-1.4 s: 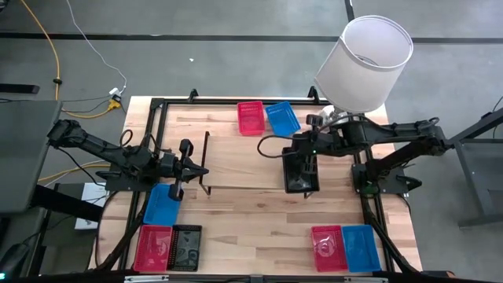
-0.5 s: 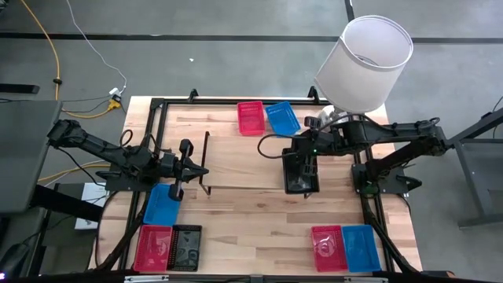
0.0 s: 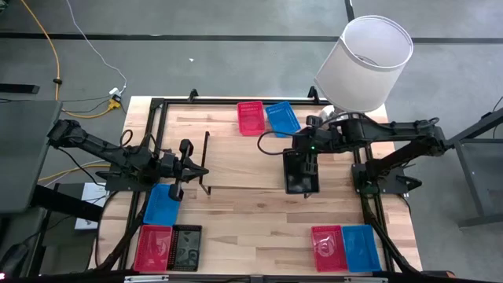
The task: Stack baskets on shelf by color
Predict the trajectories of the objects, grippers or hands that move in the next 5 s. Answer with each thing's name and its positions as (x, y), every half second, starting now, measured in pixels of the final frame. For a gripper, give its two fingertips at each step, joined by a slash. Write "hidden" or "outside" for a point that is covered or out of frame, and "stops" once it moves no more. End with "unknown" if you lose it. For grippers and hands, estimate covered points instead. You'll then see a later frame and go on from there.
robot's left gripper: (208, 172)/(208, 172) (209, 172)/(209, 172) (210, 172)/(210, 172) (210, 172)/(210, 172) (210, 172)/(210, 172) (210, 172)/(210, 172) (209, 171)/(209, 171) (208, 168)/(208, 170) (213, 212)/(207, 225) (197, 219)/(193, 231) (191, 223)/(188, 236)
robot's right gripper: (295, 147)/(295, 147) (291, 151)/(291, 151) (275, 169)/(275, 169) (278, 165)/(278, 165) (276, 161)/(276, 161) (301, 161)/(301, 161) (312, 169)/(312, 169) (309, 169)/(309, 169) stops

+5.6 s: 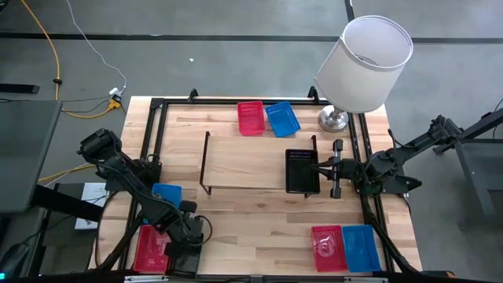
black plastic basket: (185, 253) (211, 234) (253, 185) (257, 185) (259, 185) (259, 185) (264, 183) (272, 181) (283, 173) (295, 165) (298, 160)
robot's left gripper: (190, 233)/(190, 234) (221, 210)/(221, 210) (252, 157)/(252, 157) (256, 160)/(256, 160) (256, 159)/(256, 159) (256, 159)/(256, 159) (256, 159)/(256, 159) (270, 152)/(270, 152) (294, 146)/(294, 146) (293, 139)/(293, 139) (290, 137)/(290, 137)
robot's right gripper: (309, 167)/(309, 167) (309, 167)/(309, 167) (311, 161)/(311, 161) (309, 198)/(309, 198) (305, 201)/(305, 201) (302, 193)/(302, 193) (303, 204)/(303, 204) (324, 207)/(324, 207) (324, 199)/(324, 199) (325, 195)/(325, 195) (325, 195)/(325, 195)

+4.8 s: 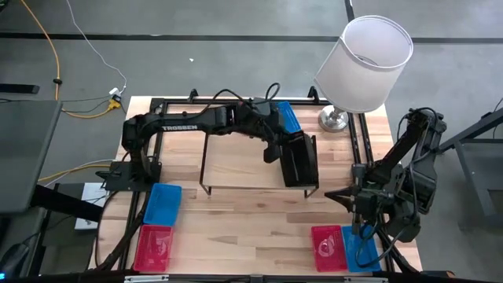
robot's left gripper: (293, 138)/(293, 138) (289, 141)/(289, 141) (290, 142)/(290, 143) (291, 137)/(291, 145) (277, 138)/(277, 143) (272, 146)/(272, 146) (274, 145)/(274, 146) (277, 153)/(277, 153) (282, 156)/(282, 156) (271, 153)/(271, 153) (230, 172)/(230, 172)
robot's right gripper: (325, 195)/(325, 195) (325, 195)/(325, 195) (325, 195)/(325, 195) (325, 195)/(325, 195) (320, 190)/(320, 190) stops

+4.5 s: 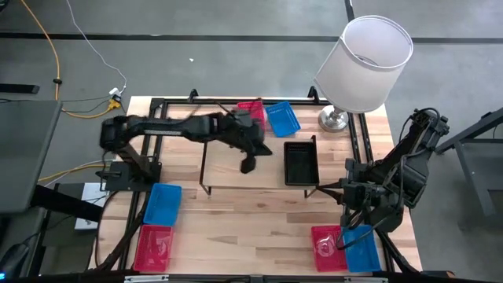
red plastic basket: (329, 248) (329, 248) (329, 248) (329, 248) (329, 248) (329, 248) (328, 248) (294, 249) (265, 223) (261, 179) (264, 173)
robot's left gripper: (271, 153)/(271, 153) (230, 172)/(230, 172) (216, 186)/(216, 186) (215, 187)/(215, 187) (214, 190)/(214, 190) (214, 190)/(214, 190) (214, 193)/(214, 193) (202, 201)/(202, 201) (203, 196)/(203, 196) stops
robot's right gripper: (316, 188)/(316, 188) (316, 189)/(316, 189) (309, 228)/(309, 228) (321, 231)/(322, 220) (326, 233)/(327, 223) (324, 230)/(324, 220) (327, 228)/(327, 226) (304, 232)/(304, 232) (261, 192)/(261, 192) (265, 159)/(265, 159) (266, 155)/(266, 155)

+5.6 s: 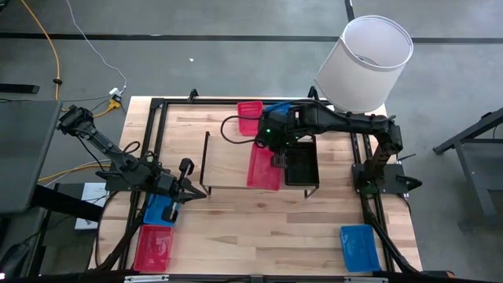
robot's left gripper: (206, 197)/(206, 197) (206, 197)/(206, 197) (206, 197)/(206, 197) (206, 197)/(206, 197) (206, 196)/(206, 196) (206, 196)/(206, 196) (206, 196)/(206, 196) (205, 197)/(205, 197) (205, 197)/(205, 197) (207, 207)/(206, 210) (207, 232)/(202, 243)
robot's right gripper: (268, 147)/(269, 145) (269, 150)/(269, 144) (262, 203)/(262, 203) (257, 191)/(257, 191) (263, 186)/(263, 186) (269, 186)/(269, 186) (277, 198)/(277, 198) (306, 191)/(306, 191) (302, 194)/(302, 194) stops

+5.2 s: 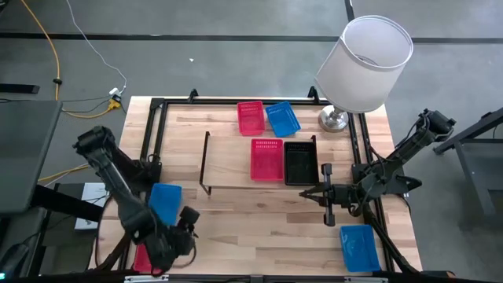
red plastic basket: (153, 248) (153, 248) (157, 248) (161, 249) (192, 242) (235, 217) (254, 151) (258, 156) (264, 155) stops
robot's left gripper: (197, 238)/(191, 247) (176, 232)/(169, 237) (176, 237)/(168, 241) (177, 236)/(172, 239) (192, 242)/(192, 242) (233, 196)/(233, 196) (238, 145)/(239, 146) (243, 158)/(244, 159) (247, 157)/(248, 157) (251, 155)/(252, 155) (249, 152)/(254, 156)

